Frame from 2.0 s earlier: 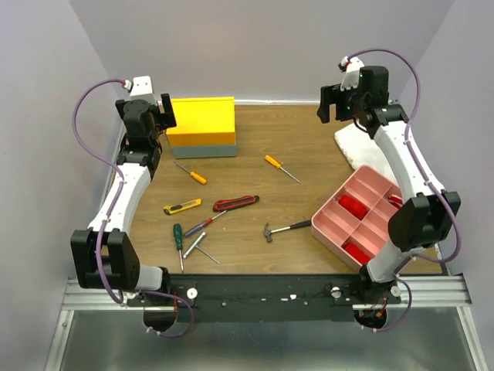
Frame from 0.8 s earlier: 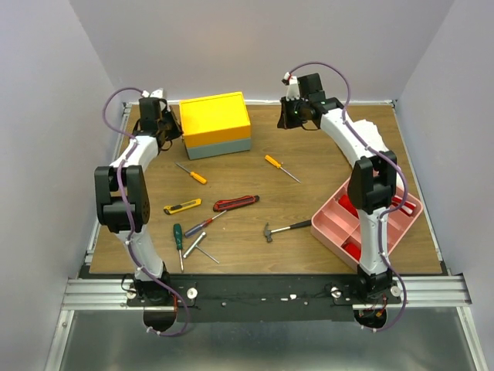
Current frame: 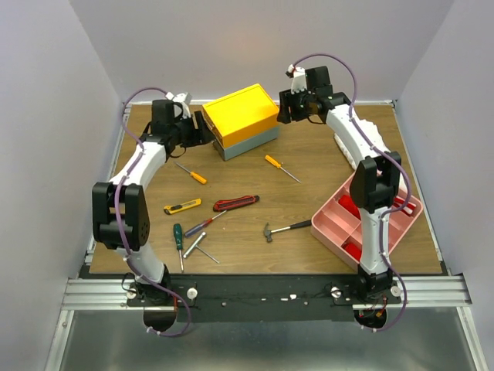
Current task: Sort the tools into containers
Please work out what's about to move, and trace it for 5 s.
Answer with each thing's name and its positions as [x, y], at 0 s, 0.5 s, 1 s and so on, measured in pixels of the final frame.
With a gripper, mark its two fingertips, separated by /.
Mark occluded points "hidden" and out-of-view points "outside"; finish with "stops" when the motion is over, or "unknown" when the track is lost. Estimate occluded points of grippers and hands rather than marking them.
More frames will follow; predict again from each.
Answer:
clear plastic drawer: [228, 125] [228, 125] [228, 125] [227, 126] [211, 132] [201, 136] stops
long orange screwdriver: [282, 169] [282, 169] [282, 169] [282, 169] [282, 169] [282, 169] [282, 169] [282, 169] [281, 169] [277, 165] [267, 147]
robot's left gripper: [201, 139]/[214, 136] [199, 142]/[210, 134] [199, 136]/[210, 127] [197, 134]/[208, 124] [170, 150]/[181, 139] [175, 126]/[187, 116] [171, 121]/[186, 115] [162, 126]/[178, 120] [157, 131]/[174, 124] [157, 134]/[173, 128] [140, 134]/[158, 127]
robot's right gripper: [277, 120]/[290, 116] [271, 114]/[284, 108] [263, 113]/[276, 107] [264, 113]/[277, 107] [264, 113]/[278, 106] [283, 138]/[295, 124] [281, 161]/[288, 152] [274, 166]/[280, 159] [272, 172]/[278, 165] [275, 170]/[276, 169] [262, 144]/[262, 144]

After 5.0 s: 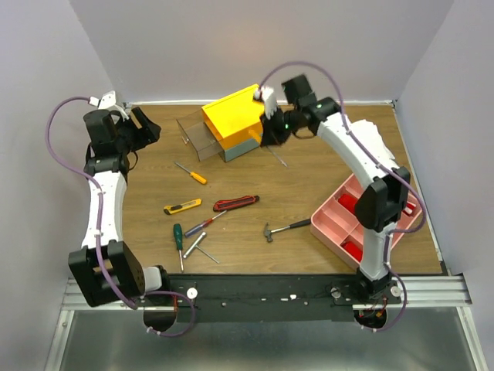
long orange screwdriver: [267, 147] [211, 137] [199, 117] [199, 121] [201, 134] stops
blue and red screwdriver: [205, 224] [205, 224] [205, 224] [205, 224] [205, 224] [205, 224] [205, 224] [205, 224] [205, 224] [205, 222] [202, 154]
robot's left gripper: [140, 134]/[158, 127] [136, 153]/[156, 147] [140, 168]/[159, 161] [143, 172]/[161, 164] [145, 174]/[163, 166] [153, 177]/[169, 173] [165, 180]/[177, 173] [151, 172]/[166, 166] [146, 174]/[163, 169] [147, 178]/[164, 173] [146, 171]/[163, 165]
robot's right gripper: [262, 144]/[262, 144] [205, 126]/[205, 126] [194, 112]/[194, 112] [195, 113]/[195, 113] [196, 135]/[203, 123] [214, 121]/[225, 106] [231, 167]/[235, 151] [222, 222]/[218, 209] [203, 226]/[200, 217] [208, 222]/[207, 220] [203, 166]/[203, 164]

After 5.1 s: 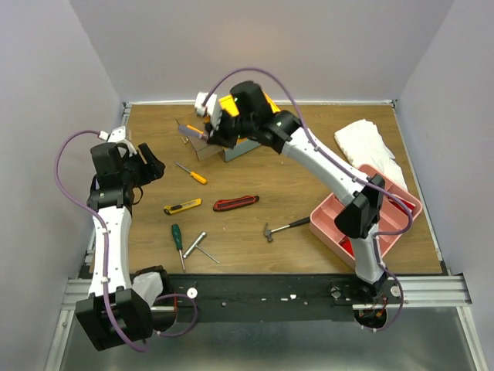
green screwdriver: [179, 247] [179, 247] [179, 247] [179, 247] [179, 247] [179, 247] [179, 247] [179, 247] [178, 245] [174, 238] [191, 150]
metal T-handle wrench: [201, 247] [201, 247] [201, 247] [201, 247] [201, 247] [201, 247] [201, 247] [201, 247] [203, 246] [212, 239] [212, 239]
robot's left gripper: [146, 170]/[163, 164] [149, 175]/[166, 170] [152, 181]/[168, 176] [152, 174]/[168, 169] [143, 160]/[161, 153] [141, 162]/[159, 155] [124, 168]/[144, 159] [121, 177]/[142, 167] [119, 181]/[140, 172] [118, 180]/[139, 171] [119, 158]/[141, 151]
robot's right gripper: [206, 142]/[207, 141] [196, 126]/[197, 125] [194, 127]/[195, 126] [199, 142]/[208, 129] [207, 223]/[202, 207] [188, 224]/[185, 211] [171, 228]/[176, 212] [172, 231]/[181, 221] [171, 246]/[179, 238] [172, 236]/[172, 236] [188, 143]/[188, 143]

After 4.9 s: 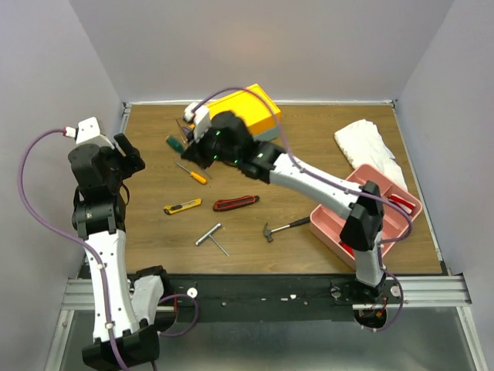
green screwdriver: [188, 156] [214, 114] [195, 107] [200, 135] stops
metal T-handle wrench: [212, 239] [212, 239] [212, 239] [212, 239] [212, 239] [212, 239] [212, 239] [212, 239] [210, 241] [190, 185] [202, 101]
robot's left gripper: [114, 158]/[136, 150] [143, 174]/[162, 172] [148, 182]/[167, 181] [146, 176]/[165, 176] [142, 173]/[163, 171] [139, 176]/[161, 172] [130, 180]/[152, 175] [128, 183]/[149, 176] [130, 183]/[150, 175] [133, 178]/[152, 171] [131, 184]/[153, 181]
robot's right gripper: [184, 155]/[184, 155] [210, 111]/[210, 111] [191, 103]/[191, 103] [188, 125]/[197, 115] [207, 159]/[213, 143] [208, 253]/[209, 241] [211, 246]/[207, 235] [213, 231]/[211, 221] [217, 231]/[216, 230] [203, 177]/[203, 177] [216, 103]/[216, 103]

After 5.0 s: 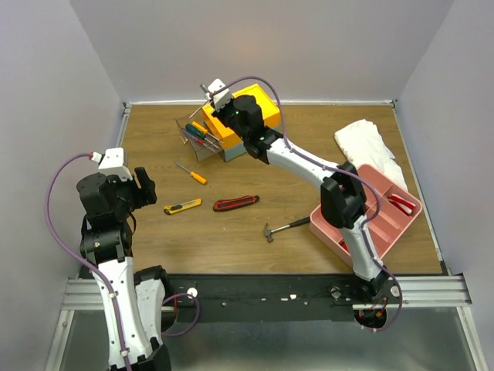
metal T-handle wrench: [202, 101] [199, 114] [199, 139] stops
robot's left gripper: [131, 184]/[153, 181] [130, 184]/[152, 182] [130, 183]/[153, 181] [135, 182]/[156, 179] [143, 182]/[163, 181] [158, 184]/[173, 179] [177, 186]/[188, 176] [188, 183]/[199, 171] [183, 191]/[193, 182] [186, 199]/[198, 189] [195, 192]/[207, 181]
robot's right gripper: [216, 103]/[216, 103] [212, 109]/[212, 109] [206, 127]/[207, 123] [207, 128]/[213, 112] [213, 130]/[224, 112] [230, 173]/[237, 160] [242, 185]/[250, 172] [253, 191]/[260, 178] [254, 189]/[261, 176] stops

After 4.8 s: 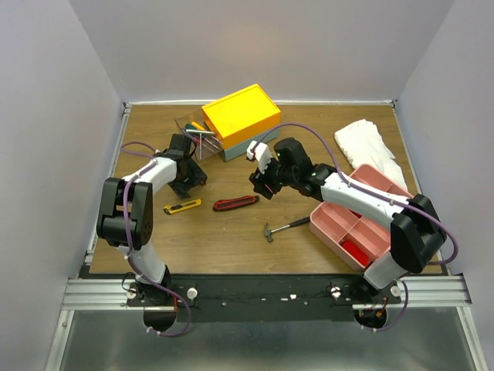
clear plastic drawer: [201, 136] [201, 136] [201, 136] [204, 135] [206, 134] [206, 134] [206, 134] [206, 134] [206, 134] [206, 134] [212, 131]
blue and red screwdriver: [199, 141] [199, 141] [199, 141] [203, 140] [206, 139] [206, 139] [206, 139] [206, 139] [206, 139] [206, 139] [212, 136]
green screwdriver: [203, 136] [203, 136] [203, 136] [206, 135] [208, 134] [208, 134] [208, 134] [208, 134] [208, 134] [208, 134] [213, 131]
metal T-handle wrench: [200, 141] [200, 141] [200, 141] [204, 140] [207, 139] [207, 139] [207, 139] [207, 139] [208, 138] [208, 138] [213, 136]
short orange screwdriver: [191, 173] [190, 174] [188, 175] [185, 171] [184, 172] [188, 139] [198, 124] [209, 128] [213, 133] [213, 136] hidden
robot's left gripper: [190, 195]/[203, 184] [193, 193]/[206, 180] [184, 197]/[197, 185] [176, 185]/[191, 180] [185, 181]/[187, 180] [175, 155]/[177, 155] [198, 130]/[200, 129] [204, 130]/[208, 126] [186, 123]/[188, 121] [181, 139]/[181, 139] [190, 135]/[190, 135]
robot's right gripper: [255, 189]/[262, 175] [257, 190]/[265, 176] [256, 188]/[264, 175] [255, 187]/[264, 174] [255, 187]/[264, 174] [257, 187]/[265, 175] [259, 186]/[267, 173] [261, 184]/[269, 171] [262, 140]/[272, 127] [244, 102]/[244, 102] [243, 120]/[243, 120]

